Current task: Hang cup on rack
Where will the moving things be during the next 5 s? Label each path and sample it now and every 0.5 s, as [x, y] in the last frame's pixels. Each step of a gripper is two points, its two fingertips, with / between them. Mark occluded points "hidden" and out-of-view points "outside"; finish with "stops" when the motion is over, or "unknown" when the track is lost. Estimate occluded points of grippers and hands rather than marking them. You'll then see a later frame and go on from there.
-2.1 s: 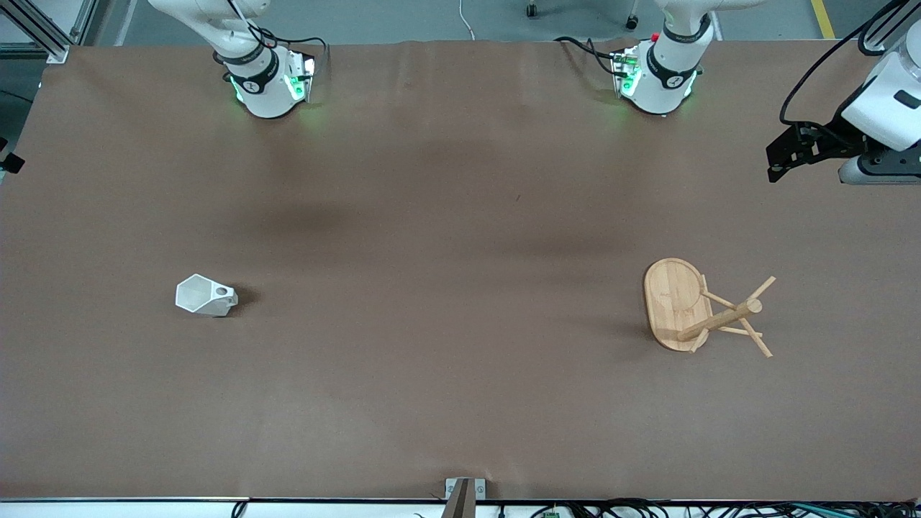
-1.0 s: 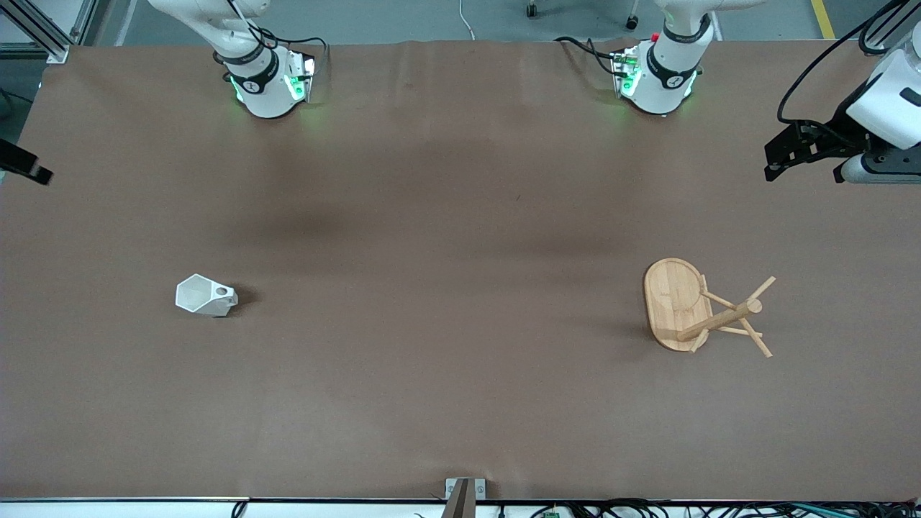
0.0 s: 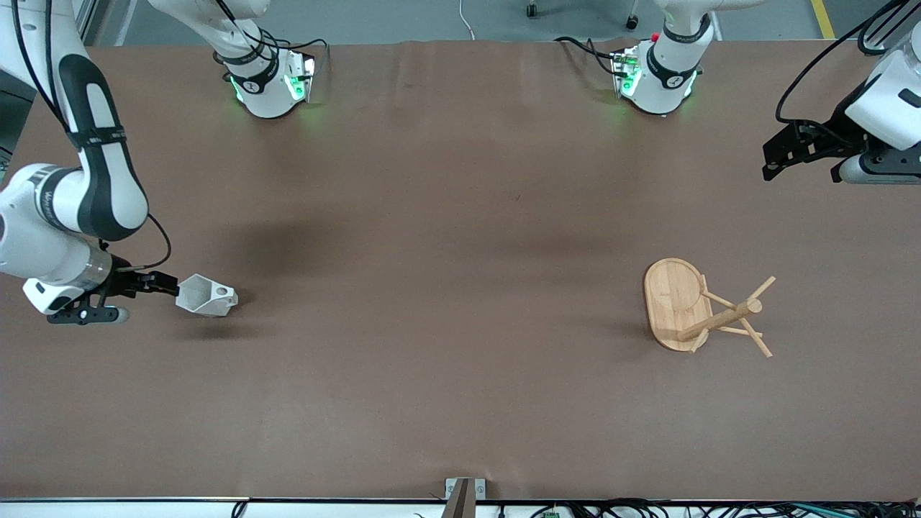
white faceted cup: [204, 296] [204, 296] [204, 296] [204, 296] [223, 286] [292, 249] [361, 212] [393, 190] [400, 179] [407, 167] [420, 170]
left gripper: [180, 281]/[178, 294] [189, 283]/[189, 298] [196, 286]/[196, 302] [192, 288]/[192, 302] [209, 277]/[210, 292] [273, 241]/[276, 257] [336, 204]/[342, 221] [366, 185]/[373, 201] [374, 176]/[380, 192] [382, 167]/[388, 182] [379, 168]/[381, 183]
right gripper: [767, 180]/[764, 168] [765, 180]/[762, 168] [762, 179]/[759, 167] [734, 178]/[731, 166] [673, 178]/[669, 166] [603, 166]/[590, 159] [532, 154]/[512, 152] [491, 156]/[469, 151] [469, 165]/[451, 153] [447, 175]/[432, 154] [446, 188]/[433, 163]

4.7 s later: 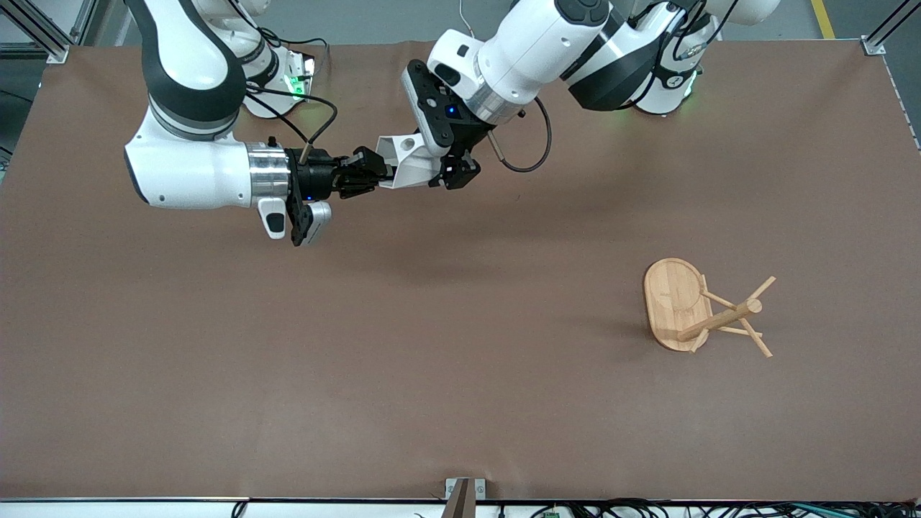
white faceted cup: [410, 161] [430, 179] [449, 197] [469, 216] [543, 245] [597, 258] [639, 269] [653, 281] [670, 289] [687, 297] [701, 313]
left gripper: [386, 163]/[391, 177] [372, 173]/[370, 189] [358, 183]/[349, 201] [344, 193]/[327, 213] [197, 230]/[186, 222] [111, 203]/[104, 202] [51, 174]/[46, 185] [42, 175]/[38, 187] stops
right gripper: [436, 180]/[423, 155] [456, 197]/[443, 171] [476, 213]/[463, 186] [496, 230]/[483, 201] [562, 246]/[546, 221] [609, 255]/[592, 233] [646, 264]/[629, 244] [660, 275]/[643, 256] [677, 283]/[659, 265] [694, 290]/[676, 273] [694, 282]/[681, 274]

